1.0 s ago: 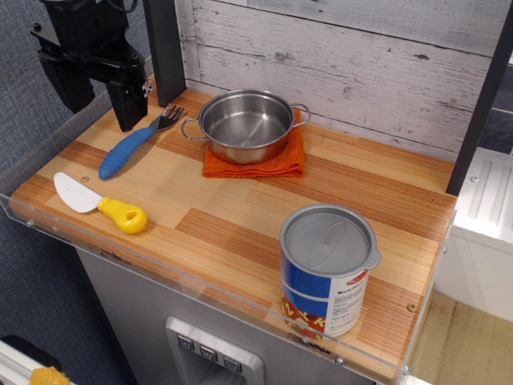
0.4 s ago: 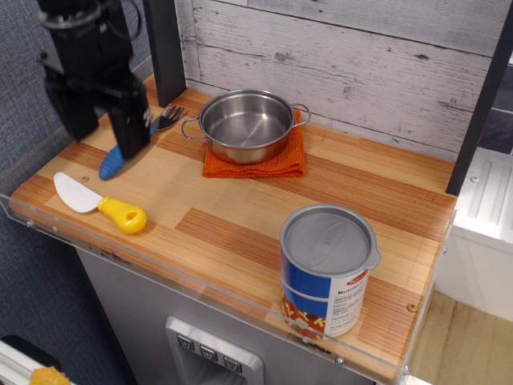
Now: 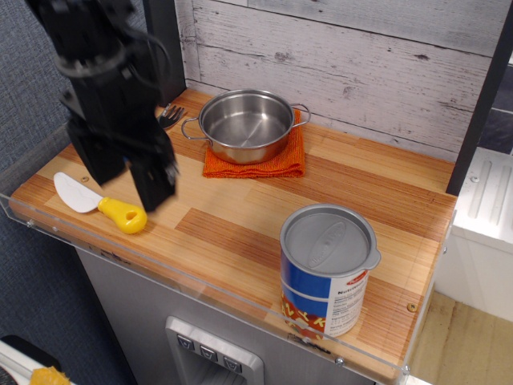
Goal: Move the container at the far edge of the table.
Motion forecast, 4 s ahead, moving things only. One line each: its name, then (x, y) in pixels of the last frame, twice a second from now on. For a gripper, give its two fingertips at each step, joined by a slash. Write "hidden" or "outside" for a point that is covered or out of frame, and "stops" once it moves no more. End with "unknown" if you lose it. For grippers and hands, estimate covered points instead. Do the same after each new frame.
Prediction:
blue and white can with grey lid: (326, 270) (326, 270) (326, 270) (331, 259) (352, 211) (367, 173) (372, 162) (375, 152) (375, 152)
black robot gripper: (105, 181)/(153, 209) (172, 243)/(218, 291) (239, 285)/(287, 336) (265, 266)/(321, 309) (295, 224)/(349, 255) (311, 181)/(362, 209) (302, 178)/(352, 206) (279, 170)/(330, 197) (202, 140)/(255, 163)

